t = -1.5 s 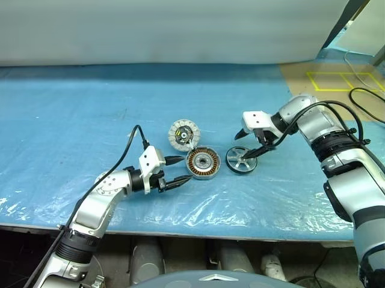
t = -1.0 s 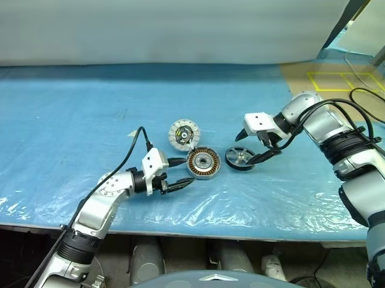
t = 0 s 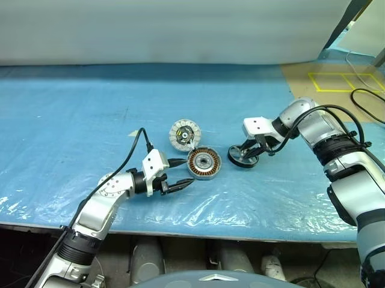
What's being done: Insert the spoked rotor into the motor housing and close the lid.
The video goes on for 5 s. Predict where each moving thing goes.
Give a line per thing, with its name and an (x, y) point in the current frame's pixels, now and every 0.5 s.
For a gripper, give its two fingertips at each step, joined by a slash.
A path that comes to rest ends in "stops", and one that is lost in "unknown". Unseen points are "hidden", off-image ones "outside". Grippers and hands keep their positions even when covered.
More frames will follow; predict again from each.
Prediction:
spoked rotor: (243, 156) (228, 156) (213, 157) (203, 158) (202, 159) (202, 159) (202, 157) (204, 154) (203, 155) (202, 159) (201, 161)
left gripper: (187, 161)/(195, 179) (184, 159)/(192, 178) (182, 158)/(189, 176) (180, 157)/(187, 175) (181, 158)/(188, 176) (182, 158)/(189, 176) stops
right gripper: (239, 149)/(242, 158) (224, 150)/(229, 158) (209, 150)/(216, 159) (199, 152)/(206, 160) (199, 153)/(206, 161) (198, 153)/(205, 161) (198, 151)/(205, 159) (200, 148)/(208, 156) (200, 150)/(208, 157) (199, 154)/(208, 161) (195, 146)/(207, 159)

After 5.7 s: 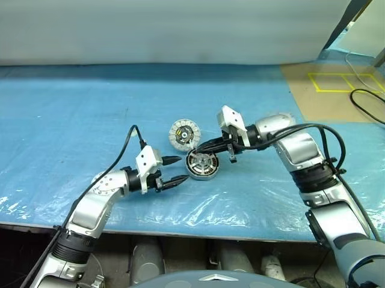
spoked rotor: (202, 162) (203, 163) (204, 163) (205, 163) (205, 163) (205, 163) (205, 163) (205, 161) (209, 157) stops
round motor housing: (202, 164) (203, 164) (204, 164) (205, 164) (205, 164) (205, 164) (205, 164) (205, 163) (209, 159) stops
round silver motor lid: (184, 135) (185, 135) (186, 135) (187, 136) (187, 136) (187, 136) (187, 136) (192, 132) (215, 128) stops
right gripper: (196, 148)/(196, 152) (186, 149)/(187, 153) (193, 158)/(193, 162) (197, 158)/(197, 162) (204, 155)/(204, 158) (216, 151)/(221, 172) (217, 156)/(221, 172) (218, 162)/(219, 172) (218, 167)/(213, 177) (210, 169)/(213, 174) (203, 162)/(214, 175)

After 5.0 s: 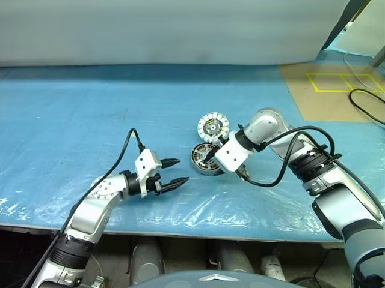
spoked rotor: (207, 157) (207, 157) (205, 155) (208, 161) (205, 172) (203, 178) (204, 182) (206, 182) (208, 183) stops
round motor housing: (207, 158) (207, 158) (205, 156) (208, 163) (205, 173) (203, 179) (204, 184) (206, 184) (208, 184) stops
round silver motor lid: (214, 127) (214, 127) (204, 124) (203, 129) (199, 138) (196, 144) (197, 148) (200, 148) (202, 148) (206, 149) (212, 159)
left gripper: (180, 160)/(189, 178) (180, 160)/(189, 178) (182, 161)/(191, 178) (182, 160)/(191, 178) (175, 155)/(184, 172) (166, 150)/(175, 165) (155, 143)/(164, 156) (176, 133)/(179, 136) (189, 135)/(192, 137) (206, 142)/(207, 146) (223, 152)/(225, 155)
right gripper: (203, 162)/(214, 175) (210, 163)/(220, 175) (213, 162)/(215, 169) (218, 169)/(218, 174) (212, 164)/(215, 171) (205, 150)/(208, 161) (209, 136)/(210, 148) (219, 141)/(217, 152) (230, 151)/(227, 162) (239, 152)/(236, 163) (241, 151)/(237, 162)

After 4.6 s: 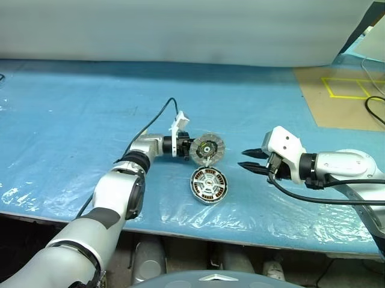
round motor housing: (209, 185) (210, 186) (210, 186) (209, 186) (207, 186) (206, 186) (207, 189) (207, 192) (209, 193) (212, 194) (214, 194)
round silver motor lid: (207, 149) (213, 162) (210, 183) (209, 183) (207, 183) (206, 183) (207, 186) (207, 189) (209, 190) (212, 191) (214, 192)
left gripper: (209, 144)/(211, 148) (227, 154)/(229, 157) (216, 157)/(218, 160) (205, 154)/(207, 157) (187, 170)/(189, 173) (170, 187)/(171, 188) (173, 183)/(175, 185) (178, 179)/(180, 181) (185, 179)/(186, 181) (192, 183)/(193, 185) (200, 187)/(200, 190)
right gripper: (241, 152)/(238, 163) (241, 151)/(237, 161) (231, 147)/(228, 158) (220, 150)/(218, 165) (213, 159)/(210, 181) (205, 167)/(203, 197) (205, 171)/(204, 190) (205, 177)/(205, 182) (213, 172)/(213, 175) (224, 166)/(224, 169) (234, 161)/(235, 163)

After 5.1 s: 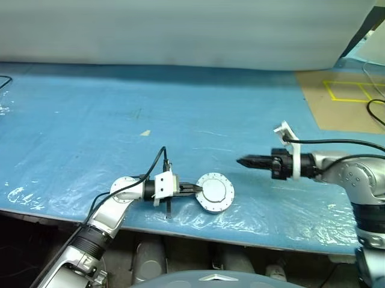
round motor housing: (215, 194) (214, 194) (214, 195) (214, 195) (214, 196) (210, 193) (206, 190) (202, 187) (190, 163) (179, 142) (182, 135)
round silver motor lid: (215, 192) (214, 192) (214, 192) (214, 193) (214, 193) (210, 191) (206, 189) (202, 185) (190, 161) (179, 140) (182, 133)
left gripper: (202, 188)/(202, 191) (201, 188)/(201, 191) (201, 188)/(201, 191) (201, 189)/(201, 192) (201, 189)/(201, 192) (195, 177)/(195, 179) (187, 161)/(188, 164) (177, 146)/(179, 148) (159, 138)/(159, 142) (138, 133)/(138, 136) (150, 127)/(152, 134)
right gripper: (236, 160)/(238, 161) (240, 184)/(242, 186) (235, 192)/(237, 194) (228, 192)/(232, 195) (220, 187)/(226, 192) (219, 186)/(224, 190) (219, 184)/(222, 188) (216, 179)/(218, 183) (205, 153)/(207, 160) (195, 130)/(197, 139) (199, 124)/(200, 133)

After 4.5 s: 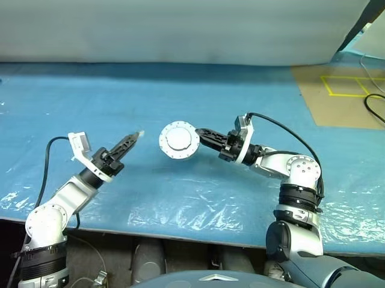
round motor housing: (179, 142) (182, 135) (185, 128) (189, 122) (183, 129) (180, 133) (181, 133) (183, 132) (184, 132) (156, 114) (124, 121)
round silver motor lid: (179, 140) (182, 133) (185, 126) (189, 120) (183, 127) (180, 131) (181, 131) (183, 130) (184, 130) (156, 113) (123, 119)
left gripper: (138, 133)/(138, 136) (150, 127)/(152, 134) (161, 122)/(165, 132) (172, 117)/(178, 130) (165, 123)/(170, 135) (166, 129)/(170, 140) (175, 126)/(176, 139) (185, 124)/(182, 138) (188, 123)/(185, 137) (159, 105)/(157, 120) (127, 113)/(128, 126)
right gripper: (195, 130)/(197, 139) (199, 124)/(200, 133) (202, 118)/(203, 127) (207, 113)/(207, 122) (201, 120)/(201, 129) (197, 124)/(198, 132) (198, 123)/(200, 132) (199, 123)/(201, 131) (199, 119)/(202, 131) (199, 119)/(201, 131) (196, 122)/(199, 131)

